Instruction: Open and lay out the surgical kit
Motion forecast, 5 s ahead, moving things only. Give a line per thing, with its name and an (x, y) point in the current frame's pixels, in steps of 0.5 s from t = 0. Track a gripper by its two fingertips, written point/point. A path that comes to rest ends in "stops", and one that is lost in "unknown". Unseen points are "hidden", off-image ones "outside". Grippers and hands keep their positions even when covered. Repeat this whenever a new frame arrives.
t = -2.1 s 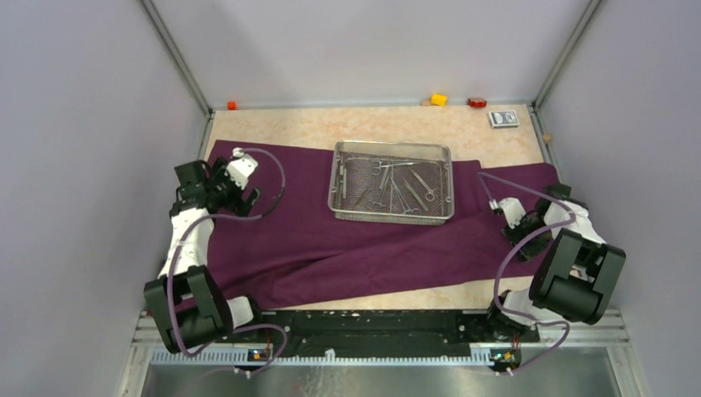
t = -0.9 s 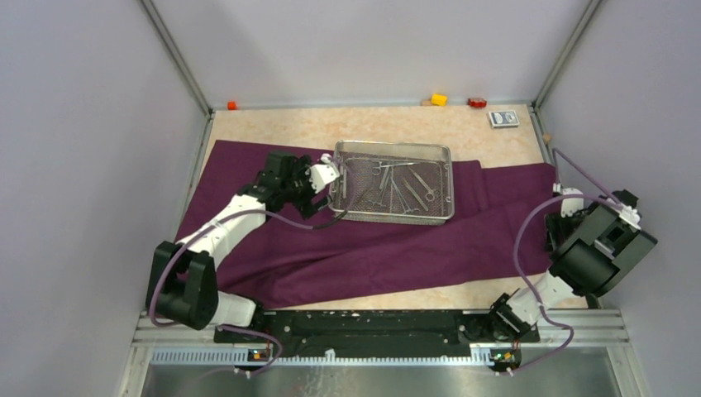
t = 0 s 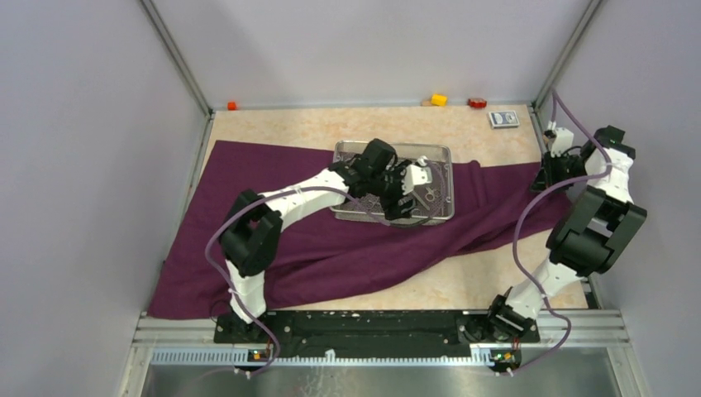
purple cloth wrap: (344, 224) (343, 223) (345, 224) (352, 226) (357, 228) (359, 229) (360, 229) (364, 232) (371, 236) stops
robot's left gripper: (406, 191)/(410, 215) (419, 195)/(423, 217) (407, 199)/(411, 222) (384, 196)/(389, 221) (373, 199)/(379, 226) (371, 198)/(377, 225) (368, 201)/(375, 228) (364, 198)/(371, 225) (360, 191)/(367, 220) (343, 181)/(354, 209) (297, 168)/(318, 183)
robot's right gripper: (531, 190)/(531, 190) (523, 189)/(523, 189) (539, 203)/(539, 203) (561, 245)/(561, 245) (551, 244)/(554, 243) (537, 251)/(558, 247) (546, 251)/(546, 251) (560, 262)/(560, 262) (567, 301)/(567, 301) (578, 292)/(603, 277) (523, 204)/(546, 194)

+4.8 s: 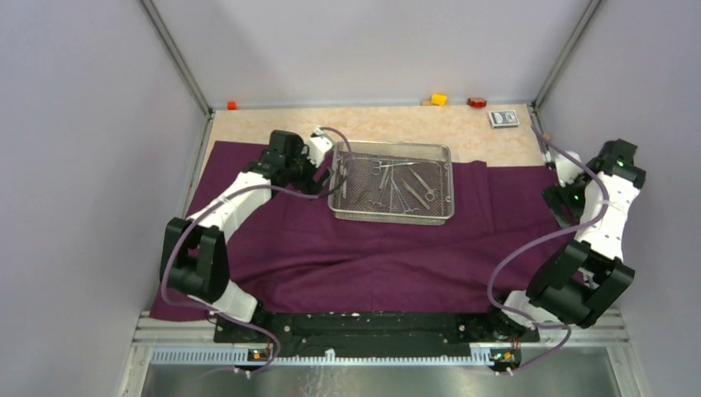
metal mesh tray with surgical instruments: (391, 182) (391, 182) (391, 182) (391, 182) (388, 179) (381, 170) (377, 164) (372, 162) stops
robot's left gripper: (303, 170)/(323, 190) (293, 168)/(314, 179) (284, 167)/(303, 175) (291, 171)/(294, 172) (292, 171)/(292, 171) (279, 166)/(279, 166) (277, 160)/(277, 160) (271, 160)/(271, 160) (261, 158)/(270, 159) (248, 157)/(271, 161) (243, 163)/(267, 168)
robot's right gripper: (560, 227)/(587, 216) (481, 183)/(501, 176) (470, 178)/(488, 174) (474, 175)/(480, 174) (471, 168)/(471, 168) (462, 154)/(462, 154) (457, 146)/(457, 146) (459, 145)/(472, 142) (471, 145)/(488, 142) (492, 152)/(509, 150) (492, 156)/(508, 153)

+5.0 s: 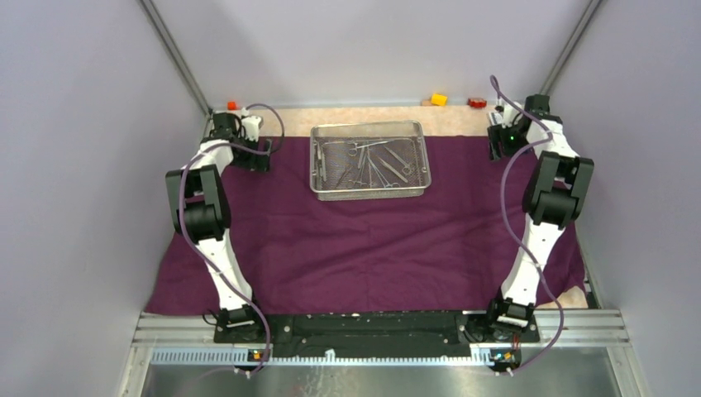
robot's left gripper: (244, 165)/(267, 170) (245, 172)/(268, 178) (246, 166)/(269, 171) (245, 164)/(268, 169) (242, 163)/(265, 168) (239, 167)/(262, 170) (267, 155)/(289, 160) (278, 154)/(299, 160) (282, 155)/(287, 157) stops
robot's right gripper: (491, 160)/(507, 156) (493, 165)/(508, 161) (494, 160)/(507, 156) (496, 152)/(509, 148) (497, 147)/(511, 143) (481, 144)/(496, 142) (449, 139)/(464, 135) (449, 151)/(462, 147) (454, 148)/(455, 147) stops

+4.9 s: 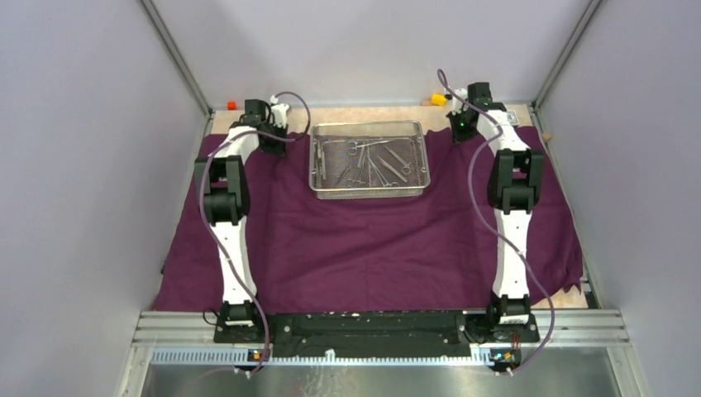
robot's left gripper: (285, 155)/(285, 155) (284, 154)/(284, 154) (284, 153)/(284, 153) (284, 153)/(284, 153) (284, 152)/(284, 152) (284, 151)/(284, 151) (284, 150)/(284, 150) (284, 149)/(284, 149) (267, 150)/(281, 152) (238, 172)/(263, 174) (238, 193)/(264, 199)
robot's right gripper: (453, 143)/(453, 143) (455, 142)/(455, 142) (459, 142)/(459, 142) (459, 142)/(459, 142) (459, 142)/(459, 142) (460, 142)/(460, 142) (460, 141)/(460, 141) (460, 141)/(460, 141) (462, 144)/(472, 141) (490, 158)/(510, 155) (544, 214)/(570, 211)

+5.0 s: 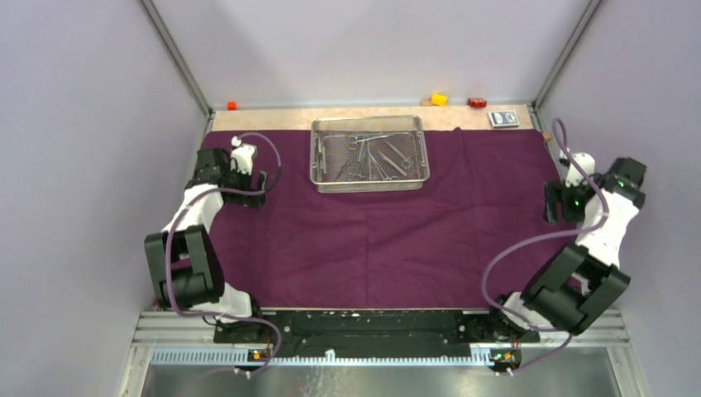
robot's left gripper: (238, 194)/(264, 201) (244, 200)/(269, 208) (248, 203)/(272, 210) (252, 204)/(276, 210) (253, 203)/(276, 209) (253, 202)/(276, 208) (252, 199)/(275, 205) (253, 200)/(275, 206) (244, 215)/(268, 223) (230, 227)/(255, 235) (215, 232)/(241, 240)
robot's right gripper: (546, 218)/(572, 215) (566, 279)/(593, 273) (560, 295)/(585, 286) (564, 291)/(587, 282) (567, 284)/(576, 280) (576, 276)/(576, 276) (595, 279)/(603, 275) (590, 270)/(610, 259) (562, 284)/(574, 278) (583, 301)/(595, 295) (600, 298)/(614, 290)

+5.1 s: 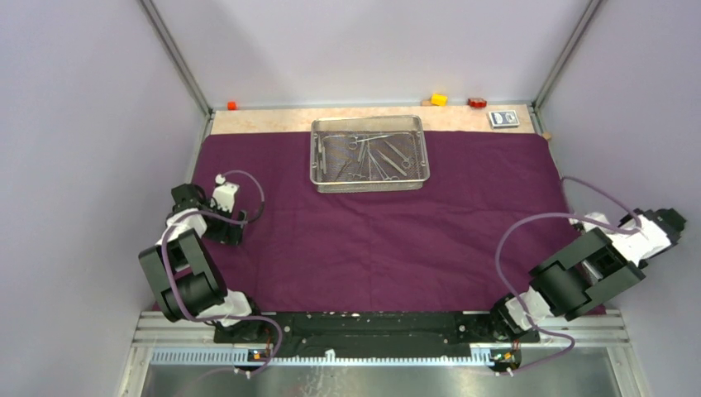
robot's left gripper: (215, 232)/(240, 240) (217, 230)/(243, 237) (218, 229)/(243, 236) (214, 228)/(240, 234) (221, 202)/(246, 205) (236, 168)/(259, 172) (229, 168)/(254, 172) (212, 171)/(237, 174) (214, 177)/(241, 183) (224, 204)/(251, 212) (221, 199)/(248, 206)
robot's right gripper: (604, 286)/(619, 278) (571, 272)/(582, 268) (579, 277)/(589, 273) (581, 259)/(597, 253) (514, 210)/(528, 203) (489, 169)/(502, 164) (494, 175)/(507, 170) (514, 176)/(526, 171) (491, 192)/(503, 184) (425, 247)/(426, 234) (416, 267)/(414, 257)

